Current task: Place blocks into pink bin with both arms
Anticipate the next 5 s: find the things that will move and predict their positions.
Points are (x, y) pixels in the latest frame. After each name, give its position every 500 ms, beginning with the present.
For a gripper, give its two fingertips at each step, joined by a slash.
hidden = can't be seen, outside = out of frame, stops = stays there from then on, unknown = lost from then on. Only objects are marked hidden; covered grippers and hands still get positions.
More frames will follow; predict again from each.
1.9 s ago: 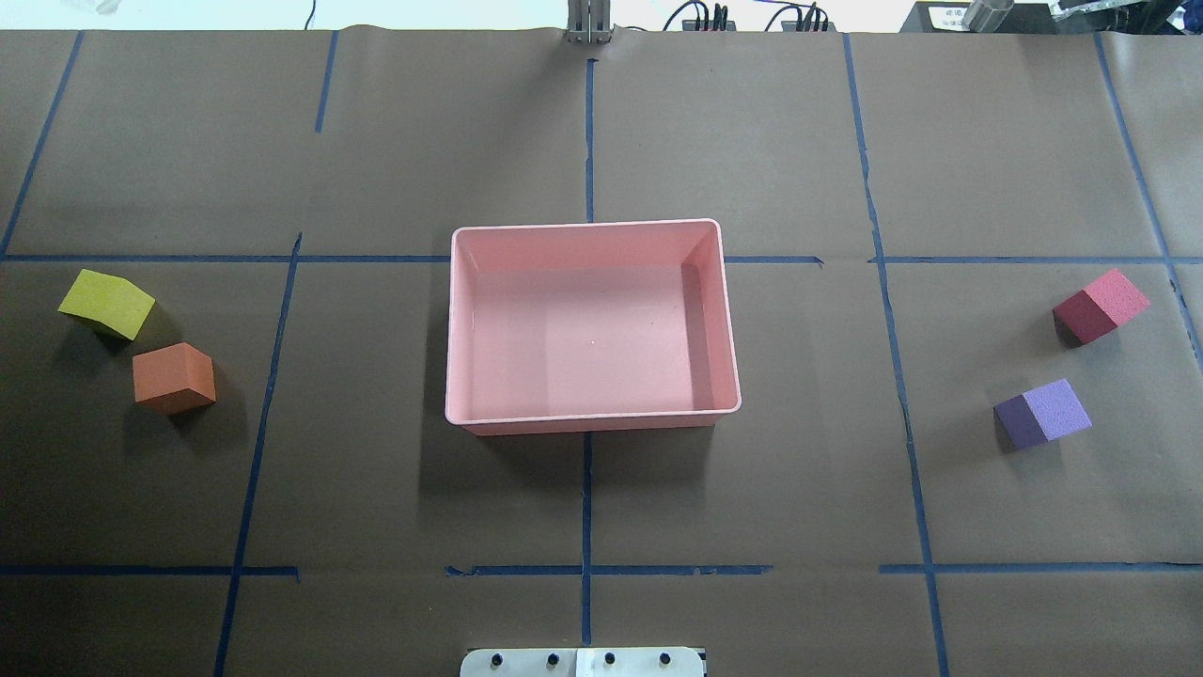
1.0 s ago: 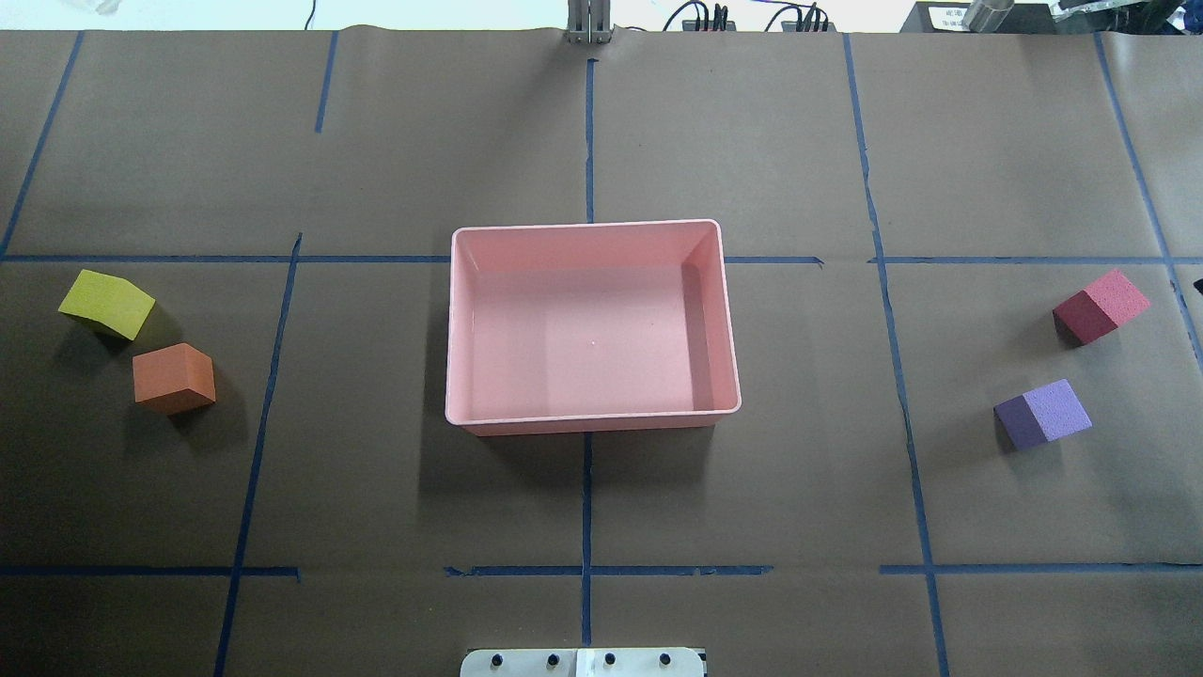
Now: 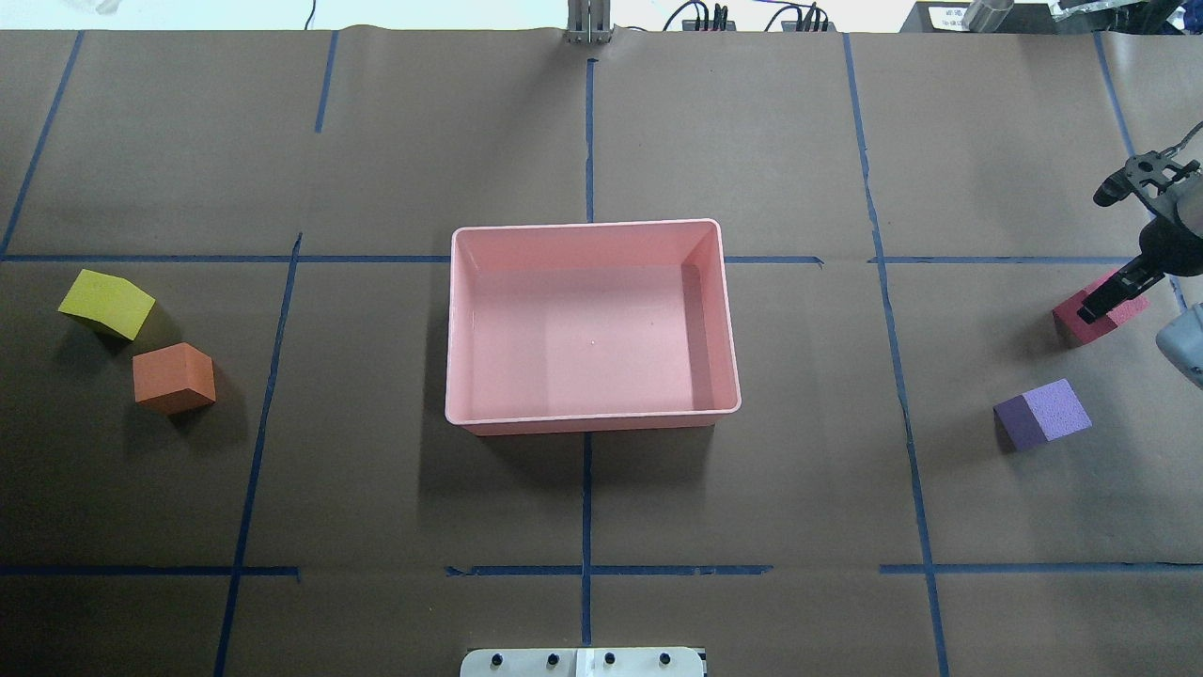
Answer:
red block: (1101, 307) (1077, 289) (1015, 263) (854, 234) (719, 286) (634, 318) (642, 306) stops
yellow block: (107, 305) (107, 305) (107, 305) (107, 305) (107, 305) (107, 305) (107, 305) (107, 305) (107, 305) (116, 300) (139, 281)
robot's left gripper: outside outside outside outside outside outside outside/(18, 255) (42, 266)/(104, 279) (67, 293)/(127, 307) (81, 310)/(137, 325) (114, 293)/(151, 302)
robot's right gripper: (1084, 317)/(1131, 286) (1071, 318)/(1104, 296) (1000, 264)/(1038, 249) (820, 238)/(866, 236) (653, 281)/(703, 288) (605, 303)/(683, 310) (700, 251)/(782, 246) (791, 221)/(873, 211) (802, 224)/(883, 213) (818, 222)/(898, 208) (889, 207)/(966, 187)

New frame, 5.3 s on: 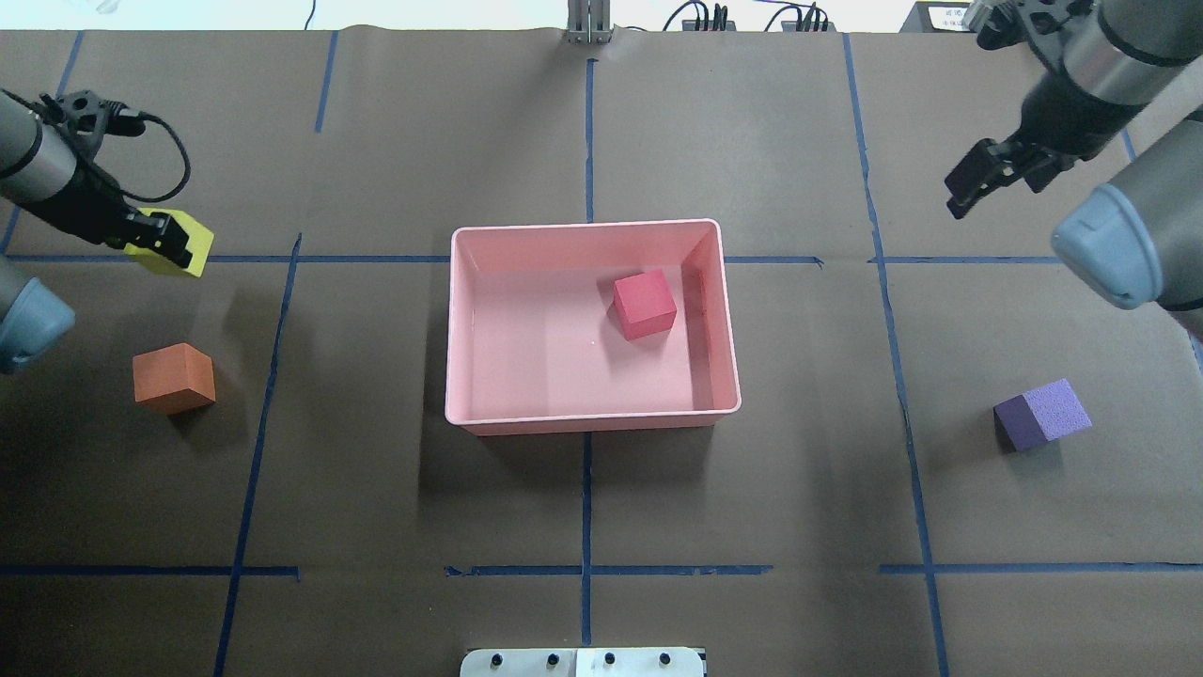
yellow block: (171, 243) (297, 205) (442, 266) (505, 326) (515, 352) stops
purple block: (1041, 414) (1041, 414) (1041, 414) (1041, 414) (1041, 414) (1041, 414) (1030, 407) (983, 380) (917, 343) (785, 327) (663, 364)
robot's left gripper: (149, 256)/(186, 262) (271, 202)/(315, 197) (447, 284)/(492, 278) (469, 319)/(547, 310) (469, 321)/(549, 312) (469, 323)/(549, 314) (468, 323)/(549, 314) (429, 326)/(509, 323) (325, 286)/(402, 305) (175, 276)/(243, 308) (93, 322)/(160, 350)
robot's right gripper: (954, 213)/(1027, 188) (1087, 266)/(1154, 235) (1145, 328)/outside (1112, 367)/(1178, 340) (1043, 388)/(1107, 364) (1026, 411)/(1087, 387) (1006, 423)/(1059, 401) (980, 407)/(1021, 392) (878, 336)/(926, 328) (735, 302)/(790, 305) (615, 350)/(690, 360)

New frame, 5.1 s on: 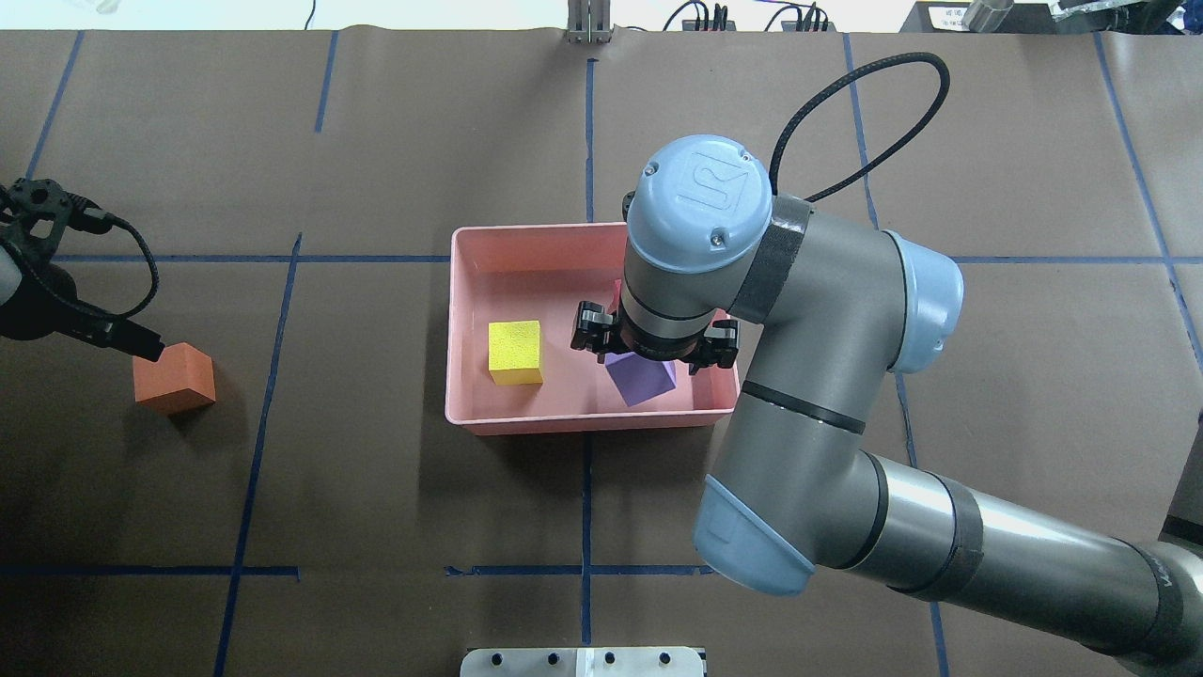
purple block: (641, 370) (660, 366) (673, 363) stops
orange block: (175, 378) (175, 378) (175, 378) (175, 378) (173, 379) (183, 371) (253, 325) (378, 275) (553, 308) (626, 357) (615, 376)
robot's left gripper: (88, 327)/(158, 350) (74, 355)/(154, 348) (92, 380)/(172, 370) (122, 377)/(196, 369) (139, 398)/(210, 393) (174, 407)/(221, 404) (230, 343)/(279, 338) (371, 299)/(424, 290) (518, 318)/(579, 308) (407, 307)/(490, 309) (211, 236)/(289, 256)
robot's right gripper: (610, 354)/(689, 364) (629, 336)/(713, 341) (658, 333)/(742, 336) (668, 335)/(751, 338) (673, 336)/(757, 338) (679, 329)/(763, 331) (735, 308)/(818, 300) (876, 271)/(955, 251) (1050, 251)/(1123, 221) (1191, 277)/outside outside

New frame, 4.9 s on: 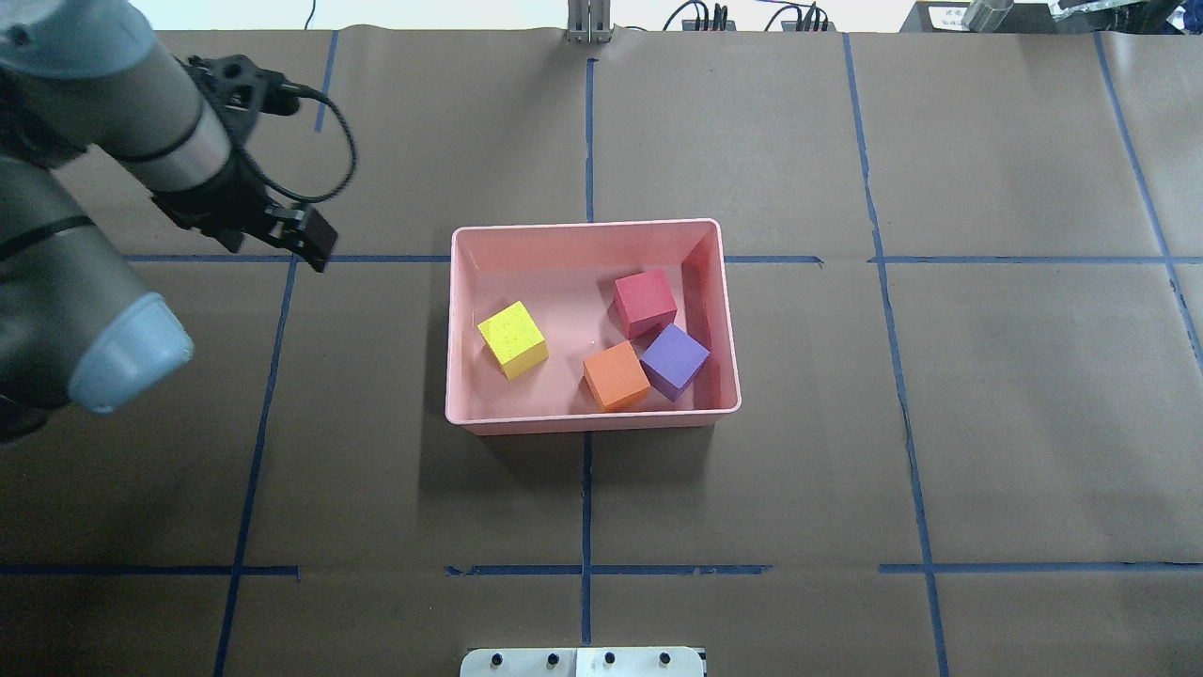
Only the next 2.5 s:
robot's left gripper: (246, 247)/(325, 265) outside/(63, 215) outside outside outside outside

